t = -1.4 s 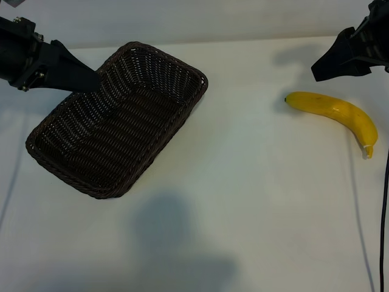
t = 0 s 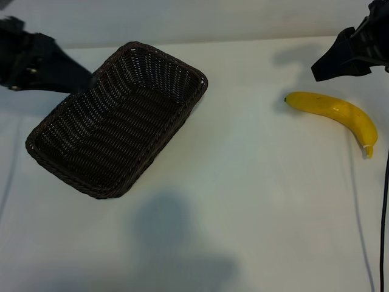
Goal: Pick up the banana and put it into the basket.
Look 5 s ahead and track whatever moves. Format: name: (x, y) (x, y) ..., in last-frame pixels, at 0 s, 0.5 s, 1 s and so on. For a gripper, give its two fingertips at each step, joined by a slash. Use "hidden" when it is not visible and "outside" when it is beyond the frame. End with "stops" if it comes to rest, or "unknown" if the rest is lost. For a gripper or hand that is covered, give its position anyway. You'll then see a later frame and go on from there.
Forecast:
dark brown wicker basket: (117, 120) (117, 120) (117, 120) (117, 120) (117, 120) (117, 127) (120, 116) (139, 89) (203, 97) (224, 112) (234, 119)
robot's left gripper: (75, 87)/(90, 82) outside outside/(8, 157) (18, 168)/(36, 153) (32, 171)/(47, 153) (44, 182)/(56, 167) (42, 151)/(49, 146) (56, 107)/(65, 104) (130, 90)/(138, 89) (151, 102)/(159, 101) (163, 112)/(171, 112)

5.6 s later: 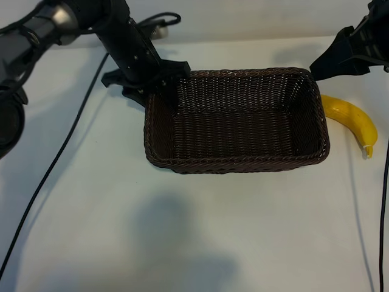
dark brown wicker basket: (237, 121) (237, 121) (237, 121) (237, 121) (237, 121) (237, 121) (237, 121) (237, 121) (234, 126) (230, 131) (230, 131)
yellow banana: (339, 114) (339, 114) (339, 114) (339, 114) (339, 114) (339, 113) (339, 113) (332, 110) (333, 73) (328, 38) (242, 57)
robot's left gripper: (157, 108)/(179, 106) (126, 71)/(151, 69) (149, 105)/(169, 102) (146, 117)/(165, 118) (134, 88)/(154, 92) (130, 92)/(150, 96) (122, 97)/(143, 99) stops
robot's right gripper: (315, 73)/(336, 68) (315, 71)/(335, 65) (316, 68)/(336, 60) (359, 96)/(379, 82) (354, 121)/(373, 109) (342, 123)/(360, 112) (344, 122)/(363, 110) (341, 128)/(359, 116) (353, 119)/(369, 109) (341, 64)/(360, 58) (251, 83)/(268, 74)

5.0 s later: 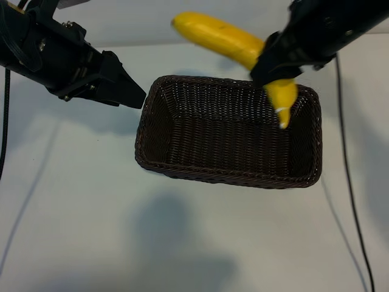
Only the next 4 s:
yellow banana: (243, 53) (234, 106) (241, 129) (244, 141) stops
robot's left gripper: (121, 98)/(143, 100) (121, 100)/(143, 101) (121, 100)/(143, 101) (122, 115)/(143, 118) (123, 111)/(144, 114) (128, 108)/(149, 109) (128, 111)/(149, 114) stops
robot's right gripper: (255, 80)/(273, 71) (247, 126)/(263, 116) (232, 122)/(253, 111) (215, 124)/(232, 113) (243, 109)/(258, 91) (268, 132)/(280, 110) (289, 106)/(304, 87) (290, 104)/(306, 85) (289, 102)/(306, 83)

